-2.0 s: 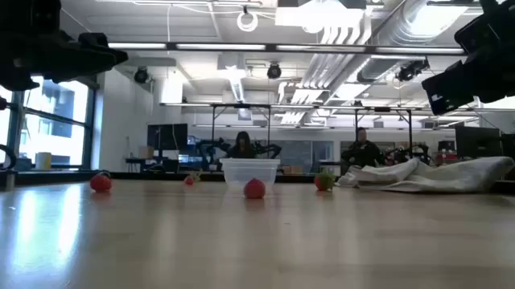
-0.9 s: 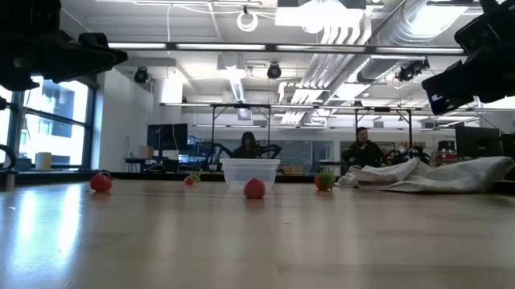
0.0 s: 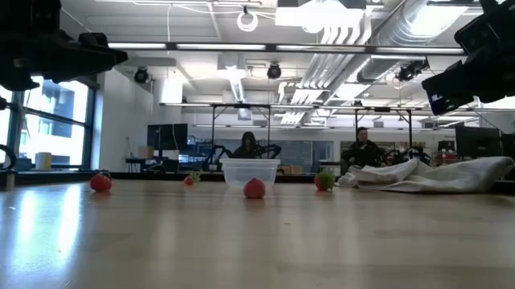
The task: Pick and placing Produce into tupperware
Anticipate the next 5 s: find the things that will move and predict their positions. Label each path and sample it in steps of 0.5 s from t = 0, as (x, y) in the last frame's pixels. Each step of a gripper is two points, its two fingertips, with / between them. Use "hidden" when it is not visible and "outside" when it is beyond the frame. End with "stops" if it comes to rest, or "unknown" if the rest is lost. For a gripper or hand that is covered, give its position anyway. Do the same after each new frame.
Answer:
robot's left gripper: (126, 57)/(114, 59) (126, 57)/(114, 59) outside outside outside outside (152, 15)/(153, 13) (176, 49)/(174, 46) (179, 73)/(177, 71) stops
robot's right gripper: (425, 88)/(425, 88) (425, 88)/(425, 88) (422, 2)/(422, 2) outside outside outside outside (394, 13)/(397, 22) (407, 73)/(411, 82) (506, 83)/outside outside

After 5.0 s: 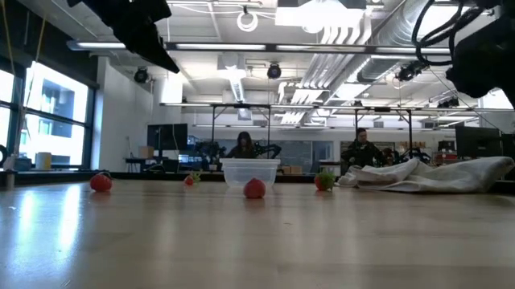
dark purple berry: hidden hidden hidden hidden hidden hidden (472, 153) (383, 103) (305, 82) (262, 105) (256, 137)
robot's right gripper: outside outside outside outside outside outside outside (366, 98)/(372, 106) (288, 59)/(292, 64) (253, 99)/(256, 103) (244, 163)/(247, 165)

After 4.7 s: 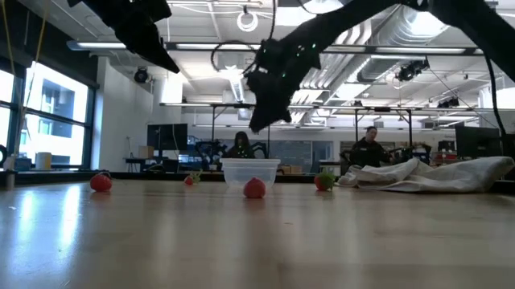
clear plastic tupperware: (249, 173) (252, 173) (255, 173) (257, 173) (260, 173) stops
dark purple berry: (255, 127) (257, 143) (258, 160) (260, 174) (263, 177) (266, 181) stops
robot's right gripper: (250, 131)/(252, 134) (247, 172)/(250, 174) (258, 177)/(260, 179) (254, 178)/(255, 180) (267, 182)/(267, 184) (264, 181)/(264, 183) (262, 181)/(262, 184) (264, 182)/(264, 184) (261, 157)/(262, 160) (296, 122)/(297, 128) (342, 82)/(347, 88)

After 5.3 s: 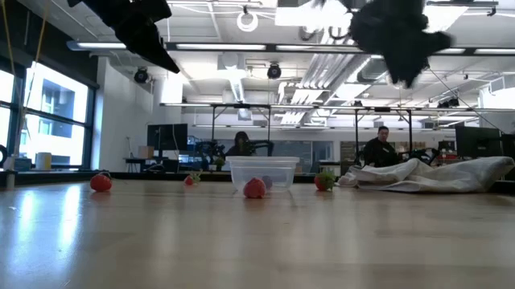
robot's right gripper: (406, 85)/(418, 89) outside outside outside outside outside outside outside outside outside outside

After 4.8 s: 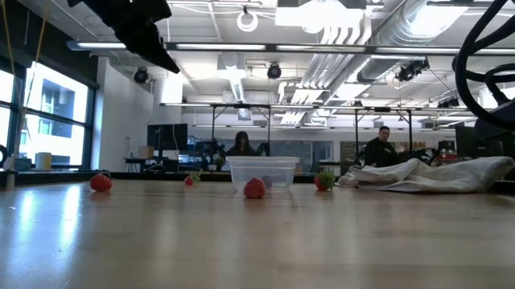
red strawberry with leaves: hidden hidden hidden (418, 86) (307, 65) (283, 111) (263, 151) (259, 161) (254, 172) (251, 178) (251, 178)
robot's right gripper: outside outside outside (383, 87)/(404, 93) (288, 52)/(298, 60) (265, 98)/(273, 105) (253, 162)/(261, 166) (255, 181)/(263, 184) (254, 181)/(263, 183) (252, 180)/(262, 183) (249, 151)/(259, 153)

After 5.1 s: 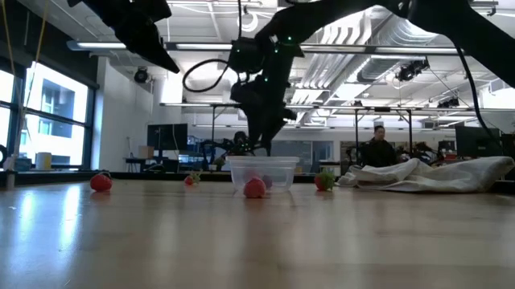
red strawberry with leaves: (323, 181) (323, 181) (323, 181) (323, 181) (323, 181) (323, 181) (325, 181) (328, 181) (331, 181) stops
robot's right gripper: (252, 145)/(262, 147) (291, 122)/(300, 122) (300, 92)/(311, 93) (323, 120)/(339, 125) (325, 154)/(343, 161) (316, 172)/(335, 180) (314, 180)/(334, 187) (315, 182)/(334, 189) (317, 189)/(337, 195) (328, 190)/(348, 194) (325, 190)/(345, 193)

